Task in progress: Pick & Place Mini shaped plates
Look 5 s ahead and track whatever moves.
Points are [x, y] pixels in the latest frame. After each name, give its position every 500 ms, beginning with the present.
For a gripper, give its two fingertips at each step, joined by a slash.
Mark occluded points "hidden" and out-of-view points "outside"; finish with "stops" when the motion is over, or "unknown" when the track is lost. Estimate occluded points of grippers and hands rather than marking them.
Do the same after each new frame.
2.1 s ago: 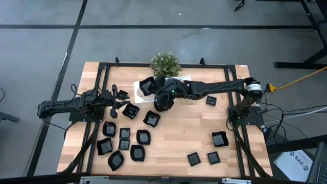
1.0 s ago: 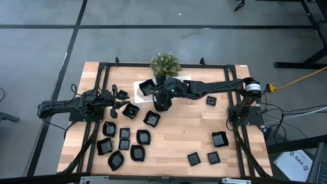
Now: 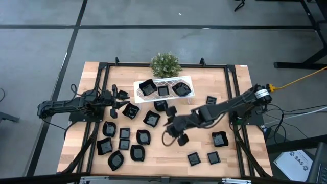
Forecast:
robot's right gripper: [166, 131]/[164, 125] [173, 143]/[171, 138] [183, 150]/[182, 144] [187, 150]/[187, 145] [193, 158]/[194, 153] [201, 160]/[203, 156] [207, 161]/[210, 157] [211, 166]/[213, 162] [211, 167]/[212, 162] [217, 168]/[216, 162] [216, 167]/[215, 162]

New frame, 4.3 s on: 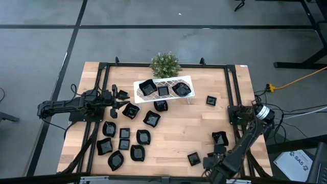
black square plate: [214, 158] [214, 158] [214, 158] [214, 158] [211, 158] [202, 152] [187, 140] [172, 124] [165, 105] [164, 92] [164, 89]
robot's right gripper: [217, 170]/[217, 164] [216, 167]/[214, 161] [214, 166]/[213, 161] [213, 165]/[213, 162] [209, 164]/[209, 164] [201, 158]/[201, 158] [184, 143]/[184, 143] [169, 130]/[169, 130] [163, 108]/[163, 108] [162, 91]/[162, 91] [162, 92]/[162, 92]

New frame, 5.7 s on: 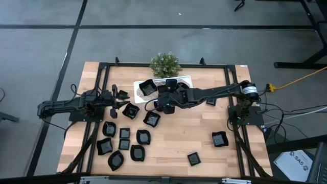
black wavy plate: [220, 139] [220, 139] [220, 139] [220, 139] [220, 139] hidden [220, 139] [220, 139] [220, 139] [220, 138] [213, 136]
robot's right gripper: [163, 93]/[163, 91] [162, 96]/[162, 93] [167, 109]/[167, 105] [179, 126]/[180, 122] [194, 133]/[196, 129] [207, 142]/[209, 139] [219, 148]/[220, 144] [225, 149]/[225, 145] [219, 146]/[219, 143] [218, 145]/[218, 144] [212, 143]/[212, 142]

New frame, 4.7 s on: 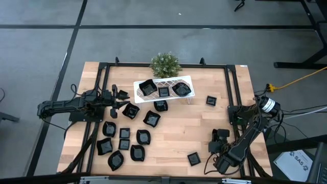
black wavy plate: [219, 137] [208, 135] [192, 131] [170, 122] [156, 104] [152, 96] [150, 91] [148, 87] stops
robot's right gripper: [217, 144]/[217, 144] [207, 143]/[207, 143] [191, 138]/[191, 138] [171, 129]/[171, 128] [159, 109]/[159, 109] [154, 95]/[154, 95] [151, 93]/[151, 93] [153, 91]/[153, 89] [154, 91]/[153, 88] [157, 98]/[157, 93] [175, 118]/[174, 113]

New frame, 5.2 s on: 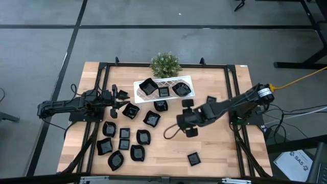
robot's right gripper: [182, 119]/[182, 115] [198, 112]/[199, 108] [209, 109]/[211, 106] [210, 108]/[211, 104] [208, 108]/[210, 104] [208, 106]/[209, 103] [208, 106]/[209, 103] [203, 108]/[203, 105] [208, 106]/[208, 102] stops

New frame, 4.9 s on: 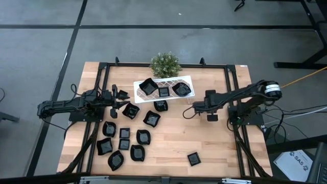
black square plate: hidden hidden hidden hidden hidden [200, 103] [186, 104] [171, 105] [165, 99] [164, 94] [164, 91]
robot's right gripper: [210, 107]/[209, 103] [211, 105]/[210, 101] [210, 103]/[210, 103] [209, 102]/[209, 102] [208, 103]/[208, 103] [204, 112]/[204, 112] [190, 117]/[190, 117] [175, 109]/[175, 108] [169, 102]/[169, 102] [167, 95]/[167, 95] [169, 93]/[169, 92]

